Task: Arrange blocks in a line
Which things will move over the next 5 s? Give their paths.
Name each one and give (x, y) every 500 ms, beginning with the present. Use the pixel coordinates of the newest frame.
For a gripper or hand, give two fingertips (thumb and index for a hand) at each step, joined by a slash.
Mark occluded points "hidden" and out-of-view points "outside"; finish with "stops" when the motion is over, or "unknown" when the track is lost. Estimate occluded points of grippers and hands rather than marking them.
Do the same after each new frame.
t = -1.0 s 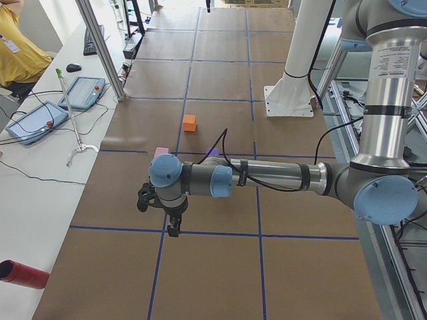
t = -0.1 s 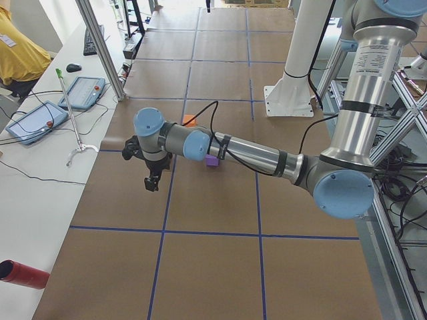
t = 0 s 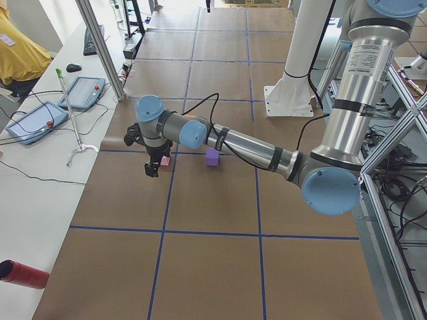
orange cube: (189, 123) (189, 123) (189, 123) (189, 123) (189, 123) (186, 125) (183, 133) (181, 152) (185, 154) stops
left gripper: (151, 177)/(154, 174) (164, 152)/(167, 149) (178, 128)/(179, 125) (184, 126)/(185, 122) (186, 128)/(188, 124) (184, 130)/(186, 125) (182, 137)/(183, 131) (179, 156)/(181, 150) (181, 158)/(183, 153) (178, 165)/(180, 160) (167, 176)/(170, 172)

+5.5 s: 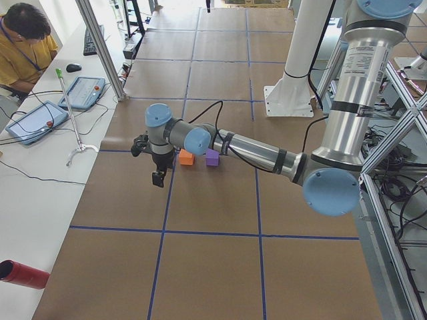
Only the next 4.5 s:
left gripper: (157, 187)/(160, 183) (164, 215)/(166, 210) (170, 241)/(172, 235) stops
hand on the left: outside outside outside outside outside (30, 59)/(34, 60) (27, 53)/(30, 54) (21, 42)/(21, 41) (15, 32)/(13, 29) (33, 50)/(35, 52)

